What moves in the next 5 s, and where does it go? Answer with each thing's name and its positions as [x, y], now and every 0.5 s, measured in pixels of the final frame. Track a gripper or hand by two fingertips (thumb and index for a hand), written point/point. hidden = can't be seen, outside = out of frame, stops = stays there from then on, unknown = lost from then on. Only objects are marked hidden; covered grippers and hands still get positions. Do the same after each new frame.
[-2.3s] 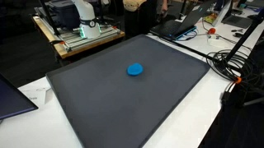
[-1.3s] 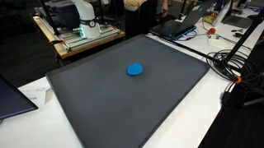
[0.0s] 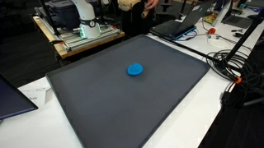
wooden hand roller: [145, 13] [124, 7] [120, 1] [119, 1] [119, 1] [121, 1] [123, 2] [128, 5] [140, 12] [145, 11] [146, 11]
human hand on the right: [145, 6]/[146, 9] [125, 2]/[127, 4] outside outside outside outside outside [160, 8]/[161, 12] [162, 7]/[162, 11] [165, 8]/[165, 12] [156, 5]/[157, 8]

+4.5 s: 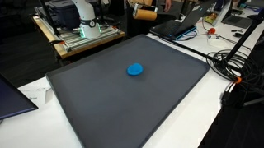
wooden hand roller: [146, 11] [146, 11] [154, 21] [157, 35] [154, 41] [154, 43] [154, 46] [155, 51] [156, 55] [155, 58] [154, 58]
human hand on the right: [165, 8]/[165, 12] [156, 5]/[157, 8] [156, 5]/[157, 9] [158, 6]/[159, 10] stops
human hand on the left: outside outside outside outside outside [145, 0]/[144, 2] [146, 0]/[144, 3] [147, 1]/[145, 3] [147, 1]/[144, 5] [144, 1]/[142, 4] [136, 0]/[134, 3]
gripper: outside outside outside [166, 12]/[173, 16] [166, 19]/[172, 25] [166, 22]/[171, 28] [168, 26]/[173, 32] [167, 33]/[172, 38] [169, 36]/[174, 42] [168, 40]/[173, 45] [168, 39]/[173, 44]

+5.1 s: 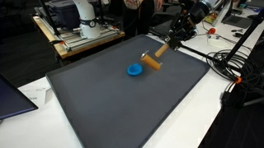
wooden hand roller: [154, 58] [153, 60] [152, 62] [150, 64] [146, 66] [144, 68] [142, 71] [139, 77] [135, 83] [129, 83] [126, 77]
gripper: [167, 39]/[173, 44] [164, 39]/[171, 42] [162, 41]/[170, 41] [154, 45]/[164, 43] [153, 47]/[162, 45] [141, 56]/[152, 53] [134, 61]/[145, 57] [124, 69]/[134, 65] [117, 80]/[127, 76] [109, 83]/[117, 77] [106, 78]/[113, 71]

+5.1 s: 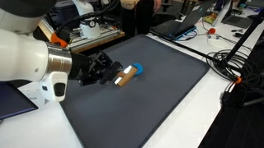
wooden hand roller: [125, 76] [127, 66] [129, 56] [132, 50] [136, 51] [134, 54] [133, 53] [135, 47] [135, 43] [133, 39] [133, 36]
gripper: [106, 77]/[113, 70] [107, 65]/[114, 57] [111, 50]/[119, 42] [119, 37]/[129, 31] [128, 34]/[137, 30] [122, 38]/[131, 34] [119, 34]/[128, 30] [123, 27]/[131, 23] [122, 27]/[130, 23] [124, 16]/[132, 13] [129, 10]/[138, 6]

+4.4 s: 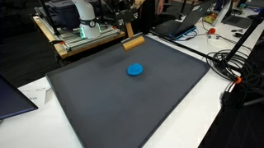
wooden hand roller: [132, 39] [133, 37] [134, 34] [136, 38] [137, 47] [138, 54] [138, 62] [139, 65] [139, 67] stops
gripper: [122, 20]/[130, 16] [130, 8]/[138, 5] [128, 10]/[137, 7] [128, 17]/[137, 15] [134, 29]/[142, 27] [137, 38]/[145, 36] [135, 46]/[144, 44] [137, 51]/[145, 50] [138, 53]/[146, 52] [137, 54]/[146, 53] [138, 56]/[147, 54]

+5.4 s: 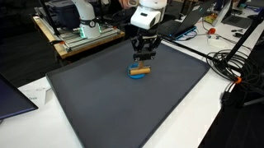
wooden hand roller: [140, 69] [141, 71] [145, 80] [149, 88] [146, 76] [146, 66] [149, 60] [152, 54] [155, 51] [158, 50] [156, 54]
gripper: [139, 57]/[147, 56] [139, 58]/[148, 57] [142, 67]/[151, 65] [145, 74]/[154, 70] [142, 63]/[152, 60] [141, 40]/[151, 37] [147, 35]/[156, 34] [158, 33]/[165, 33] [166, 31]/[169, 32] [168, 33]/[167, 32] [167, 39]/[164, 37]

